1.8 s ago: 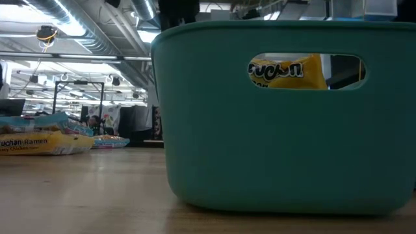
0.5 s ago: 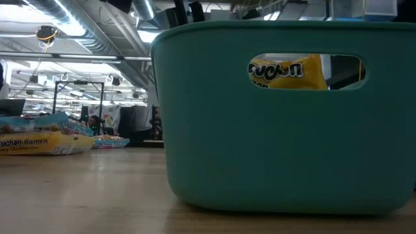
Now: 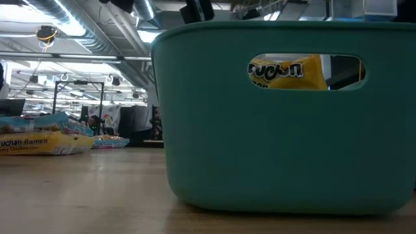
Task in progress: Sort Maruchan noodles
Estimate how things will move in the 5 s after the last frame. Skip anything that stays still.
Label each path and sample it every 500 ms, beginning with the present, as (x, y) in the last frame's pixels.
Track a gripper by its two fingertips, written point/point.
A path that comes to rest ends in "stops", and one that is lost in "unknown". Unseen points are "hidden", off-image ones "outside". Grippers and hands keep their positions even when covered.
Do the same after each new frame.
yellow Maruchan ramen packet: hidden (255, 0) (240, 0) (235, 0) hidden hidden hidden (259, 16) (283, 45) (270, 76) (272, 76)
left gripper: (200, 42)/(214, 38) (184, 19)/(188, 17) outside outside outside outside outside outside outside outside outside
right gripper: outside outside outside outside outside outside outside outside (268, 62)/(276, 49) (260, 91)/(272, 78) (272, 55)/(287, 43)

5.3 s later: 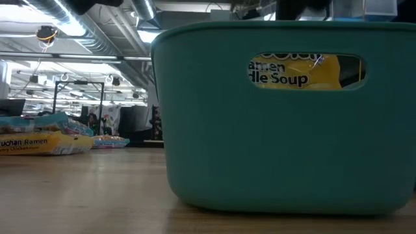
yellow Maruchan ramen packet: (36, 143) (36, 143) (36, 143) (36, 143) (36, 143) (36, 143) (36, 143) (36, 143) (36, 143) (42, 143) (77, 144)
blue Maruchan ramen packet: (40, 125) (40, 125) (40, 125) (40, 125) (40, 125) (40, 125) (40, 125) (43, 126) (56, 128) (63, 130) (83, 133)
left gripper: outside (142, 18)/(146, 13) (176, 31)/(180, 27) (174, 41)/(177, 37) (157, 51)/(160, 46) (121, 86)/(125, 77) (78, 104)/(81, 101) (24, 119)/(29, 117) (60, 119)/(67, 118) (55, 118)/(61, 118) (94, 136)/(103, 136)
right gripper: (280, 34)/(296, 23) (309, 16)/(315, 14) (302, 38)/(311, 38) (278, 49)/(290, 49) (262, 54)/(275, 54) (263, 58)/(276, 58) (256, 77)/(269, 77) (254, 88)/(266, 88) stops

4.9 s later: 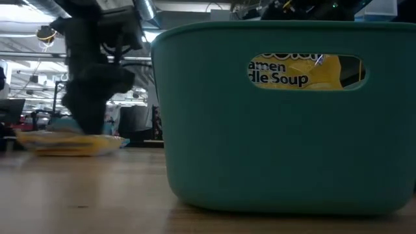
yellow Maruchan ramen packet: (69, 144) (110, 145) (154, 146) hidden hidden hidden hidden hidden hidden hidden hidden
blue Maruchan ramen packet: (81, 131) (92, 138) (101, 142) stops
left gripper: (91, 136)/(99, 136) (105, 134)/(117, 134) (122, 138)/(135, 137) (160, 145)/(171, 140) (169, 146)/(180, 140) (169, 146)/(180, 140) (169, 146)/(180, 140) (169, 146)/(180, 140) (169, 145)/(180, 140) (170, 145)/(181, 140) (164, 135)/(180, 127)
right gripper: (254, 88)/(266, 88) (251, 88)/(264, 88) (242, 92)/(257, 92) (219, 107)/(240, 107) (209, 121)/(232, 121) (205, 136)/(228, 136) (205, 141)/(226, 141) (205, 143)/(224, 143) (205, 143)/(220, 141) (205, 143)/(216, 140) (202, 136)/(212, 132)

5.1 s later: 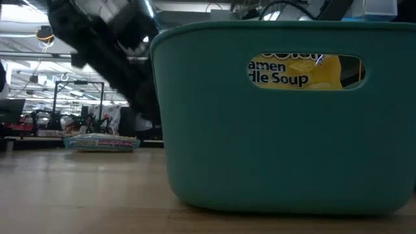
yellow Maruchan ramen packet: hidden hidden (179, 83) (173, 94) (168, 105) (170, 106) (173, 104) hidden hidden (231, 7) hidden
left gripper: (162, 131)/(180, 122) (144, 86)/(179, 78) (144, 92)/(177, 79) (151, 97)/(175, 86) (157, 101)/(173, 93) (163, 99)/(175, 93) (165, 96)/(176, 90) (160, 85)/(174, 77) (133, 70)/(157, 62) (91, 62)/(125, 54) (74, 53)/(112, 34)
right gripper: (202, 133)/(211, 130) (198, 107)/(208, 104) (190, 88)/(200, 84) (197, 82)/(213, 79) (205, 77)/(226, 74) (197, 81)/(219, 77) (187, 86)/(204, 83) (194, 76)/(206, 72) (214, 37)/(224, 35) (228, 0)/(237, 0) outside

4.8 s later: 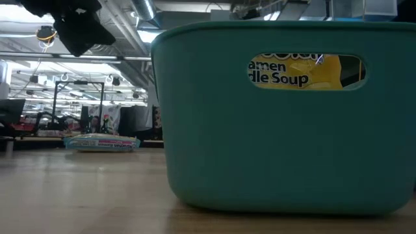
yellow Maruchan ramen packet: hidden (276, 16) (275, 38) (274, 60) (273, 68) stops
blue Maruchan ramen packet: (101, 142) (101, 142) (101, 142) (101, 142) (101, 142) (101, 142) (101, 142) (109, 143) (143, 144) (153, 145) (153, 145)
left gripper: (77, 57)/(113, 44) (70, 47)/(109, 21) (71, 47)/(110, 22) (72, 47)/(111, 22) (88, 61)/(120, 40) (114, 84)/(136, 69) (140, 107)/(151, 98) (107, 138)/(135, 135) (136, 136)/(155, 128) (129, 134)/(159, 126) (131, 138)/(149, 133)
right gripper: outside outside outside outside outside outside (309, 55)/(328, 55) (266, 83)/(285, 83) (229, 108)/(249, 108) (196, 125)/(216, 125) (185, 134)/(205, 134)

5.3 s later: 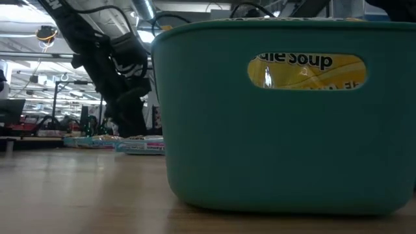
blue Maruchan ramen packet: (153, 145) (153, 145) (152, 145) (148, 145) (137, 146) (136, 146) (136, 146) (136, 146) (137, 143) (141, 136) (145, 129)
left gripper: (132, 140)/(143, 138) (131, 140)/(143, 138) (130, 140)/(142, 138) (126, 139)/(139, 138) (116, 139)/(129, 137) (124, 133)/(132, 131) (115, 138)/(127, 135) (103, 142)/(120, 138) (97, 146)/(115, 141) (104, 138)/(117, 132) (109, 109)/(115, 106)
right gripper: (179, 140)/(198, 140) (174, 142)/(194, 142) (172, 140)/(190, 144) (170, 137)/(185, 147) (169, 135)/(182, 148) (170, 133)/(183, 148) (169, 133)/(182, 148) (157, 132)/(175, 149) (139, 129)/(161, 147) (137, 126)/(152, 140) (139, 123)/(150, 134)

